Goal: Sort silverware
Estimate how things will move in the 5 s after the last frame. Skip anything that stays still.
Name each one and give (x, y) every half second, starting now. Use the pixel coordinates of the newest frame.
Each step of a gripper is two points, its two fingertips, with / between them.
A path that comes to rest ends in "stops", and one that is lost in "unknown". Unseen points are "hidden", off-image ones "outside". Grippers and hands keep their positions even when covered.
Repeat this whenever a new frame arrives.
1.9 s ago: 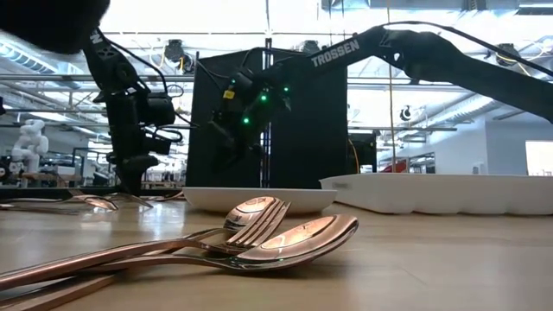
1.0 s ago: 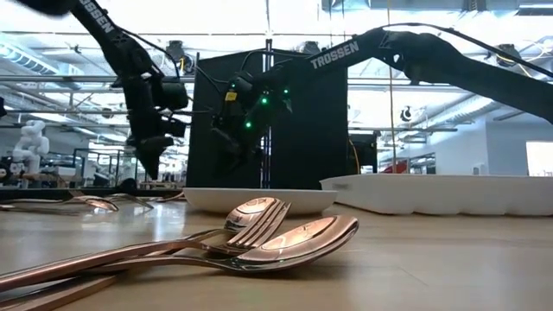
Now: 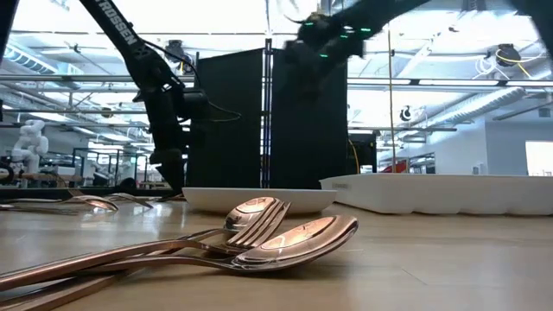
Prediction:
robot's left gripper: (181, 191)/(179, 194) (180, 201)/(177, 204) (179, 201)/(178, 202) (177, 206)/(176, 206) (181, 203)/(180, 203) (181, 202)/(180, 203) (181, 202)/(180, 203) (181, 203)/(180, 203) (181, 203)/(181, 203) (184, 199)/(184, 200) (186, 197)/(185, 198)
robot's right gripper: (275, 102)/(277, 107) (333, 104)/(335, 110) (337, 110)/(338, 116) (332, 97)/(333, 104) (331, 101)/(333, 107) (327, 91)/(329, 98) (330, 86)/(330, 94) stops

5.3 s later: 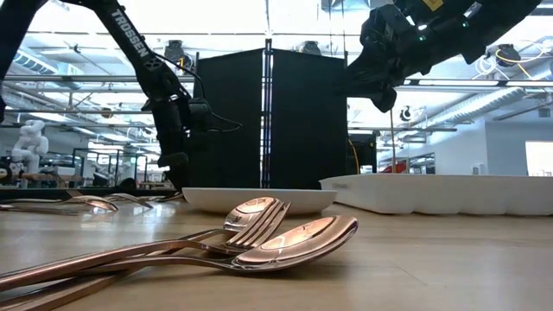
copper table knife: (187, 195) (187, 194) (192, 181) (222, 152) (265, 77) (289, 57) (289, 59) (312, 59) (370, 79) (424, 131) (459, 166)
robot's left gripper: (185, 197)/(185, 197) (186, 196)/(185, 197) (197, 183)/(197, 183) (231, 147)/(230, 146) (267, 72)/(265, 70) (288, 64)/(287, 62) (289, 66)/(287, 64) (280, 85)/(279, 81) (246, 100)/(239, 89) (266, 47)/(251, 34) (265, 50)/(249, 36)
robot's right gripper: (330, 86)/(330, 94) (329, 90)/(330, 96) (331, 98)/(333, 104) (323, 106)/(326, 111) (303, 52)/(309, 64) (277, 51)/(285, 64) (279, 55)/(284, 61) (294, 58)/(295, 59) (366, 75)/(367, 77) (422, 143)/(424, 144) (451, 173)/(453, 173)

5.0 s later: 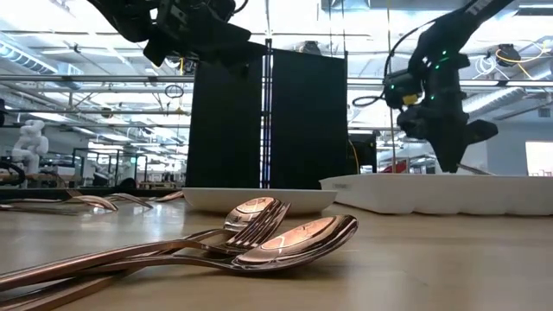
robot's left gripper: (265, 50)/(249, 36) (265, 49)/(249, 34) (261, 58)/(248, 45) (222, 109)/(218, 100) (142, 151)/(135, 140) (47, 159)/(26, 151) (17, 183)/outside (3, 203)/outside outside outside outside
robot's right gripper: (451, 173)/(453, 173) (473, 192)/(478, 191) (461, 185)/(476, 184) (370, 118)/(378, 124) (321, 96)/(323, 105) (296, 107)/(297, 115) (305, 126)/(306, 134) stops

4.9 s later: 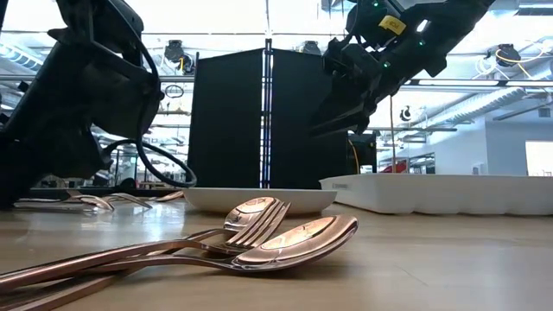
copper table knife: (30, 206) (38, 206) (46, 208) (46, 208) (46, 208) (49, 209) (56, 210) (67, 211) (72, 212) (77, 212) (78, 213)
robot's left gripper: outside (7, 203)/(5, 203) (33, 193)/(33, 193) (32, 204)/(7, 204) (48, 211)/(25, 213) (38, 213)/(36, 214) (49, 201)/(46, 200) (46, 198)/(46, 198) (4, 200)/outside (14, 201)/outside (10, 205)/outside

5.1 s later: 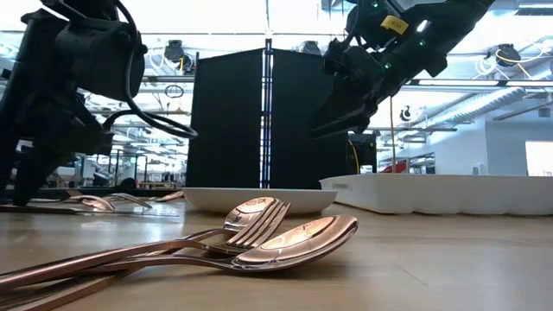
copper table knife: (78, 213) (78, 213) (78, 213) (78, 213) (78, 213) (80, 213) (94, 214) (108, 214) (108, 214) (109, 214) (115, 213)
robot's left gripper: (8, 205)/outside (4, 210)/outside (12, 189)/(11, 189) (104, 165)/(98, 163) (87, 208)/(65, 208) (86, 216)/(74, 217) (79, 210)/(77, 210) (112, 171)/(111, 171) (107, 198)/(91, 198) (104, 217)/(90, 219) (92, 216)/(89, 216)

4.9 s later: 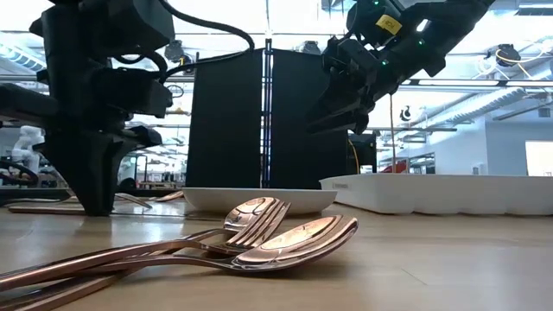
copper table knife: (111, 213) (131, 213) (131, 213) (133, 210) (139, 198) (168, 177) (162, 216) (162, 216) (159, 216) (150, 217) (137, 217)
robot's left gripper: (91, 219)/(89, 219) (139, 169)/(139, 169) (135, 191)/(127, 190) (126, 221)/(113, 223) (101, 228)/(99, 229) (162, 151)/(162, 151) (162, 165)/(161, 165) (160, 194)/(139, 191) (138, 234)/(122, 239) (159, 180)/(159, 180) (158, 185)/(153, 184)

